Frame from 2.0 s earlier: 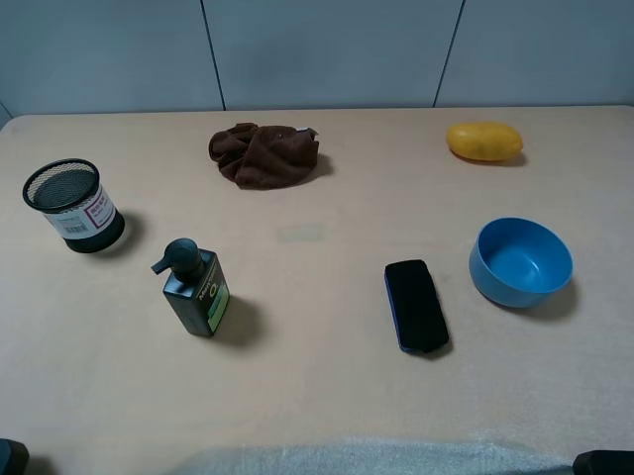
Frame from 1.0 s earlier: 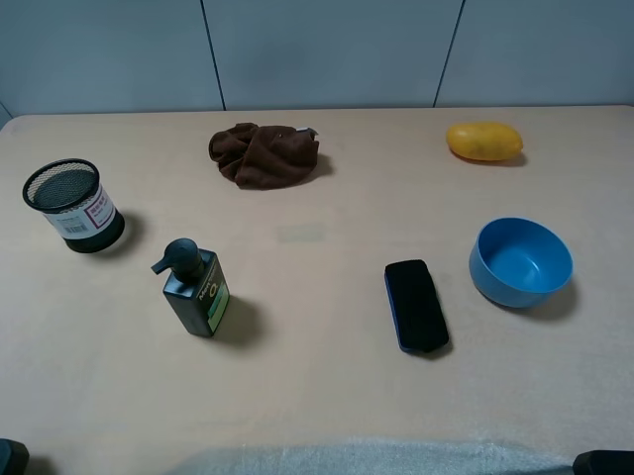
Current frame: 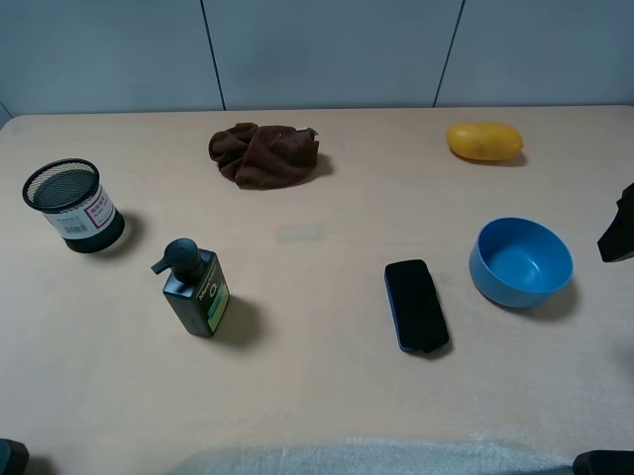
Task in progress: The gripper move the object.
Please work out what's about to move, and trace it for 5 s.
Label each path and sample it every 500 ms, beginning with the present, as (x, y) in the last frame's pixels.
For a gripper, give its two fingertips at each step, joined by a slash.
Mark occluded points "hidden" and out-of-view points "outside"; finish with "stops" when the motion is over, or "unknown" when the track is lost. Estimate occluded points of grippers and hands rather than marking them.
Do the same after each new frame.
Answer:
blue plastic bowl: (521, 262) (521, 262) (521, 262) (521, 262) (521, 262) (520, 262) (516, 263) (515, 264) (529, 240) (540, 220) (507, 188)
black robot gripper: (601, 253)/(632, 247) (567, 248)/(632, 241) (542, 254)/(620, 246) (520, 269)/(593, 260) (517, 278)/(579, 270) (523, 279)/(568, 275) (534, 276)/(554, 275) (541, 274)/(549, 275) (556, 250)/(564, 251) (567, 234)/(575, 235) (533, 201)/(541, 202)

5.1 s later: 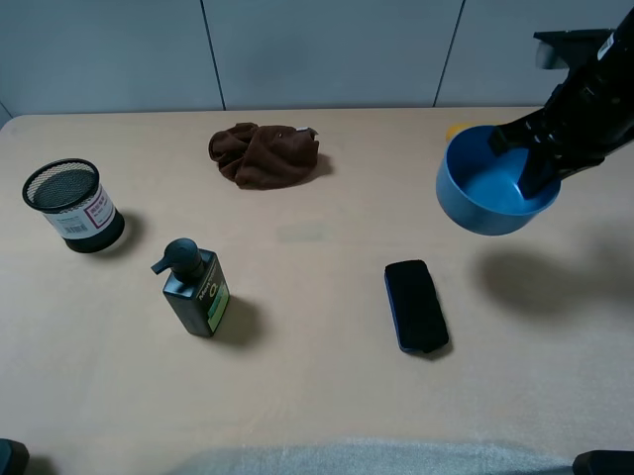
blue plastic bowl: (498, 180) (460, 153) (421, 126) (383, 109) (352, 129) (343, 146) (352, 160) (355, 165) stops
black robot gripper: (524, 193)/(532, 194) (486, 166)/(494, 167) (448, 139)/(456, 140) (409, 122)/(417, 122) (378, 141)/(385, 140) (369, 154)/(376, 153) (377, 165)/(384, 164) (369, 169)/(394, 160) (360, 164)/(405, 148) (366, 149)/(418, 129) (382, 117)/(442, 97)

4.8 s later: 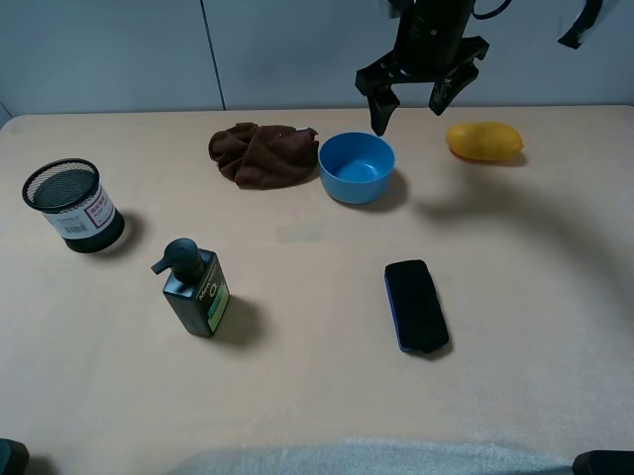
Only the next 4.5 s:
black robot gripper: (379, 135)/(436, 114) (388, 82)/(455, 63) outside (541, 76)/(632, 64) (606, 137)/(632, 129) outside outside outside outside outside

